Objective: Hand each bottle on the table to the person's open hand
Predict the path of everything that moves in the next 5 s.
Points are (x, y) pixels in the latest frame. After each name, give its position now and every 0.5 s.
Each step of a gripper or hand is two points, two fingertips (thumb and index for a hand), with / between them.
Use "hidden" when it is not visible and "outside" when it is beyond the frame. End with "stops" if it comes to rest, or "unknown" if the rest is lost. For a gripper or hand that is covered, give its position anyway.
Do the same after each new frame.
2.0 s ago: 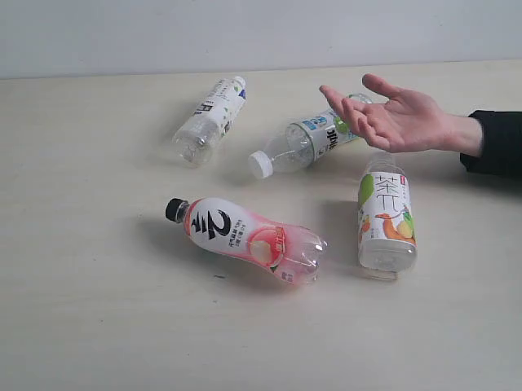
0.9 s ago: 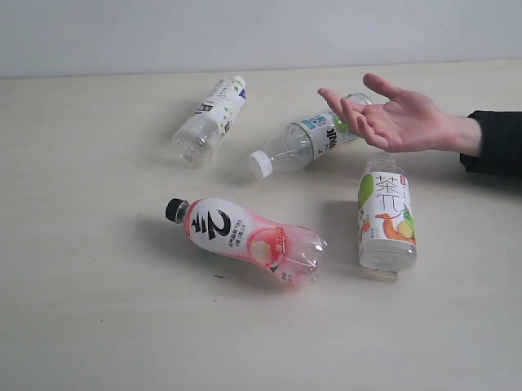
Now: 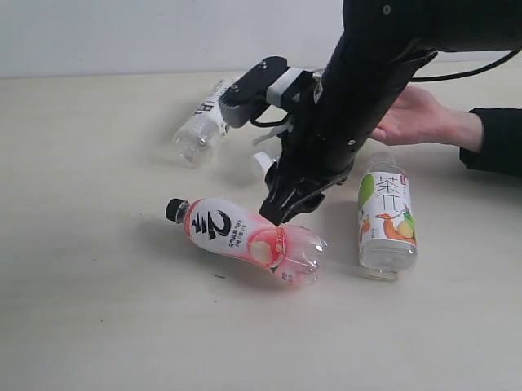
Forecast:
pink peach-label bottle with black cap: (248, 239) (248, 239) (248, 239) (238, 220) (230, 202) (227, 196) (249, 176) (345, 79) (389, 96) (390, 121) (390, 120)
person's hand: (367, 77)/(323, 88) (375, 59)/(330, 66) (383, 42)/(337, 45) (388, 39)/(342, 45) (393, 37)/(348, 46) (399, 40)/(352, 50) (389, 50)/(344, 63) (367, 70)/(322, 92) (383, 69)/(323, 95) (383, 88)/(329, 96) (383, 88)/(331, 92)
robot's right gripper: (273, 218)/(294, 187) (246, 228)/(265, 180) (250, 264)/(268, 219) (254, 268)/(269, 237) (220, 226)/(249, 202) (215, 229)/(248, 209) (210, 203)/(246, 187) (330, 87)/(372, 86) (363, 116)/(406, 112) (364, 135)/(405, 131) (358, 136)/(413, 128)

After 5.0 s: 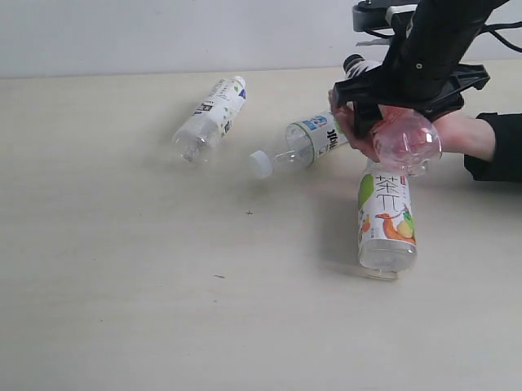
pink peach-label bottle with black cap: (390, 120) (383, 110) hidden hidden hidden hidden hidden hidden hidden hidden hidden
person's hand: (383, 88)/(331, 92) (387, 44)/(329, 83) outside outside outside (393, 37)/(345, 48) (379, 56)/(330, 78) (373, 64)/(323, 87) (368, 71)/(319, 91) stops
robot's right gripper: (358, 136)/(413, 128) (352, 125)/(429, 110) outside (520, 118)/outside outside outside outside (431, 67)/(467, 69) (352, 174)/(414, 171) (355, 197)/(415, 201) (359, 217)/(406, 218)

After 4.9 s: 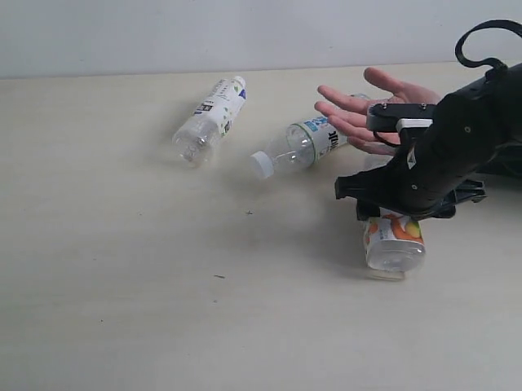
tea bottle with colourful fruit label: (391, 218) (402, 177) (413, 137) (424, 96) (384, 123) hidden hidden hidden hidden hidden hidden
person's hand: (367, 72)/(320, 88) (369, 73)/(320, 89) (370, 74)/(320, 91) (372, 75)/(321, 92) (376, 83)/(318, 106) outside outside outside outside (427, 0)/(383, 2) (365, 75)/(312, 104)
robot's right gripper: (358, 217)/(406, 218) (395, 212)/(447, 203) (460, 157)/(519, 134) (376, 100)/(427, 85) (342, 131)/(386, 119) (340, 129)/(400, 112) (348, 85)/(428, 62) (514, 78)/(514, 78) outside outside outside

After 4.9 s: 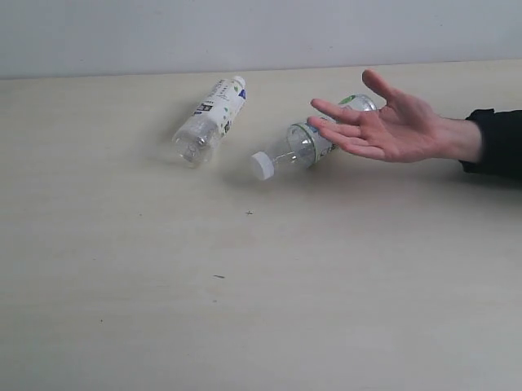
clear bottle with green lime label: (317, 137) (317, 137) (317, 137) (317, 137) (317, 137) (317, 137) (317, 137) (317, 137) (317, 137) (324, 131) (344, 60)
person's hand: (365, 74)/(312, 102) (365, 79)/(310, 112) (365, 80)/(310, 112) (366, 81)/(311, 110) (366, 82)/(311, 112) (368, 82)/(310, 128) (369, 82)/(312, 139) (369, 81)/(315, 140) (368, 85)/(316, 150) (359, 98)/(316, 163) (356, 102)/(313, 163)
robot's right gripper: outside outside outside outside (425, 82)/(425, 81) (303, 31)/(314, 29) (285, 85)/(294, 48) (306, 136)/(288, 89) (310, 152)/(287, 105) (310, 167)/(289, 130) (337, 91)/(312, 49)

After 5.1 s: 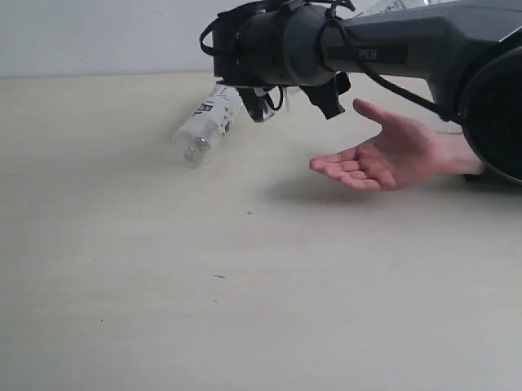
clear bottle with green lime label: (349, 42) (356, 39) (385, 80) (413, 116) (396, 127) (396, 129) (388, 137) (425, 91) hidden hidden hidden
person's hand: (356, 103)/(312, 162) (362, 95)/(311, 134) (366, 94)/(312, 130) (365, 96)/(313, 129) (382, 98)/(316, 123) (383, 99)/(320, 114) (385, 104)/(317, 116) (413, 23)/(338, 73) outside outside outside
robot's right gripper: (342, 77)/(324, 30) (296, 37)/outside (308, 18)/outside (362, 90)/(420, 70) (342, 106)/(392, 85) (341, 111)/(392, 89) (337, 106)/(402, 77) outside outside outside outside

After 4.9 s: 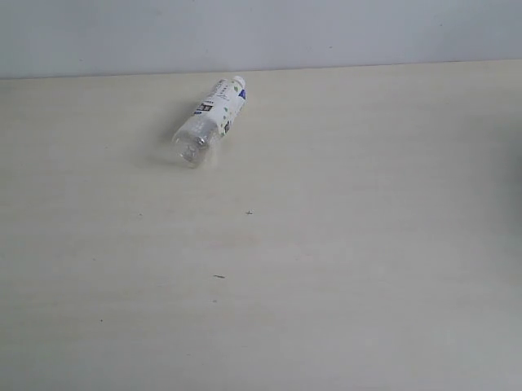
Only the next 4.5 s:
clear bottle with white label: (210, 120) (210, 120) (210, 120) (210, 120) (210, 120) (210, 120) (210, 120) (210, 120) (210, 120) (200, 115)
person's hand: outside outside (475, 11)/(430, 19) (406, 60)/(355, 82) (357, 93)/(306, 124) (343, 103)/(296, 134) (343, 102)/(298, 129) (341, 102)/(297, 130) (340, 104)/(297, 131) (334, 105)/(293, 131)
robot's left gripper: outside outside outside outside outside outside (155, 46)/(155, 46) (204, 59)/(251, 76) (214, 74)/(265, 91) (216, 108)/(250, 121)

